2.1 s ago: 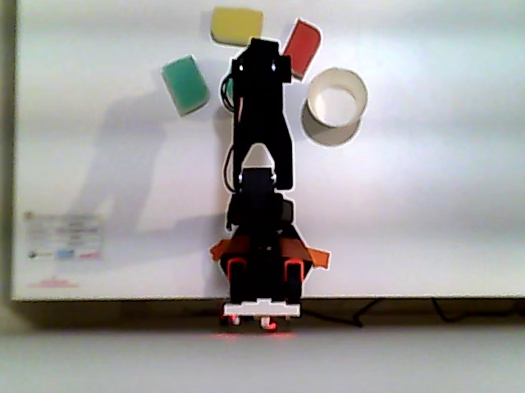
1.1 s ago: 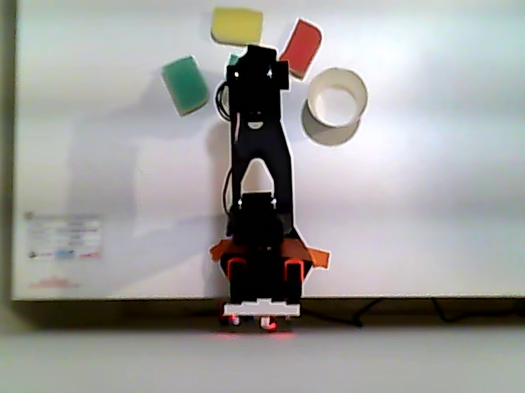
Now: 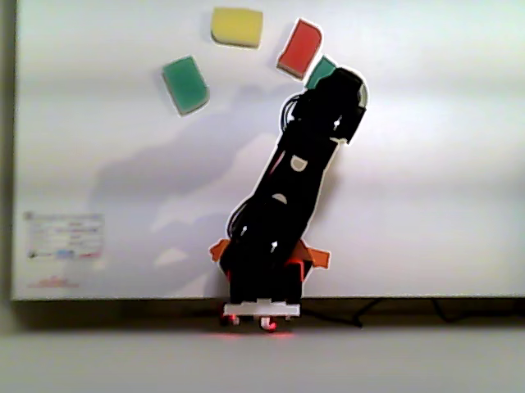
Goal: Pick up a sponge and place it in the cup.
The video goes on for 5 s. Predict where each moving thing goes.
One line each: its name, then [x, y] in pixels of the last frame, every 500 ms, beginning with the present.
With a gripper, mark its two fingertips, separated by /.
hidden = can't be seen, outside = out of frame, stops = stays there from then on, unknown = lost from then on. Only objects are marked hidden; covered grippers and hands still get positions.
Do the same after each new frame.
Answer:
green sponge: [330, 84] [334, 91] [337, 98] [340, 104] stops
black robot gripper: [322, 85]/[341, 93] [320, 85]/[342, 94] [318, 85]/[344, 95] [310, 92]/[337, 102] [279, 130]/[299, 134] [263, 151]/[275, 151] [267, 147]/[273, 147] stops

